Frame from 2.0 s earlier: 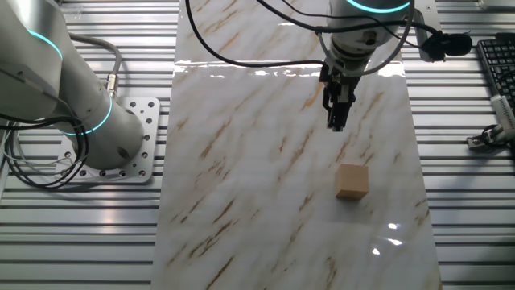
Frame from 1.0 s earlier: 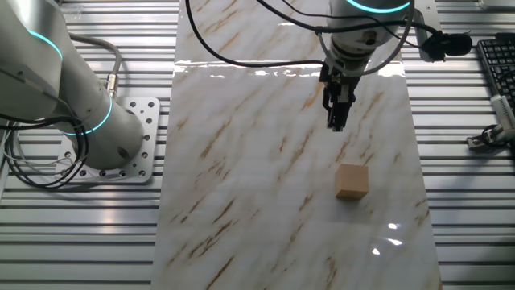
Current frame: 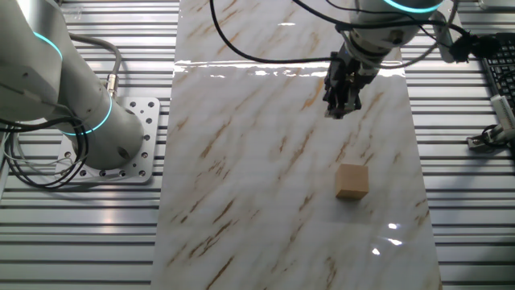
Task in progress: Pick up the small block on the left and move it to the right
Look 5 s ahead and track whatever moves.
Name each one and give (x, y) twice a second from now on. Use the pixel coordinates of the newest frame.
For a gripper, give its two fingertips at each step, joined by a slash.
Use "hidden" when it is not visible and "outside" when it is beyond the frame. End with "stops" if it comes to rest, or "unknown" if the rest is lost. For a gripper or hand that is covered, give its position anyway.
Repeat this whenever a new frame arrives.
gripper: (328, 98)/(330, 116) (329, 108)/(329, 108) (327, 108)/(327, 108) (328, 108)/(328, 108) (328, 108)/(328, 108) (327, 108)/(327, 108) (328, 108)/(328, 108) (328, 108)/(328, 108) (327, 109)/(327, 109) (326, 112)/(326, 112) (325, 124)/(325, 124)

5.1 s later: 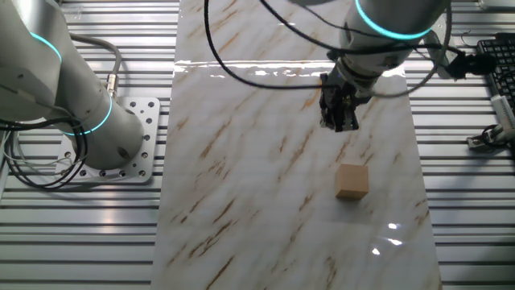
gripper: (324, 130)/(324, 130) (323, 147)/(323, 147) (323, 156)/(323, 156) (317, 157)/(317, 157) (313, 156)/(313, 156) (340, 153)/(340, 153) (344, 151)/(344, 151) stops

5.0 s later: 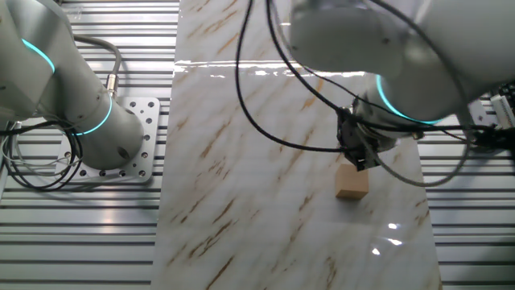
gripper: (343, 150)/(343, 150) (345, 150)/(345, 150) (344, 150)/(344, 150) (347, 155)/(347, 155) (362, 166)/(362, 166) (370, 168)/(370, 168) (372, 168)/(372, 168) (371, 170)/(371, 170) (370, 170)/(370, 170) (368, 167)/(372, 179) (364, 159)/(373, 192)

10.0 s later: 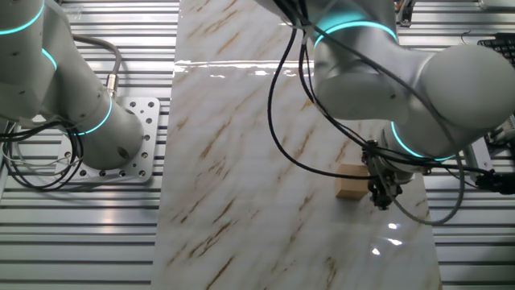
small wooden block: (352, 181) (352, 181) (352, 181) (352, 181) (351, 182) (351, 182) (358, 177) (366, 172) (371, 166) (367, 154) (366, 141)
gripper: (367, 163)/(374, 198) (363, 161)/(369, 196) (362, 161)/(368, 195) (358, 163)/(364, 197) (355, 168)/(360, 193) (357, 170)/(364, 194) (364, 172)/(371, 196) (380, 168)/(386, 193) (377, 154)/(382, 178) (374, 142)/(378, 165) (375, 132)/(376, 155)

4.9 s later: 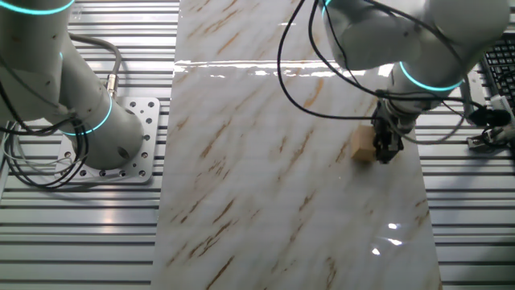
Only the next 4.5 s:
small wooden block: (366, 143) (365, 133) (367, 130) (370, 129) stops
gripper: (375, 134)/(377, 157) (375, 124)/(376, 146) (377, 122)/(377, 144) (380, 121)/(380, 143) (383, 119)/(382, 141) (384, 118)/(384, 140) (384, 119)/(385, 140) (383, 118)/(386, 140) stops

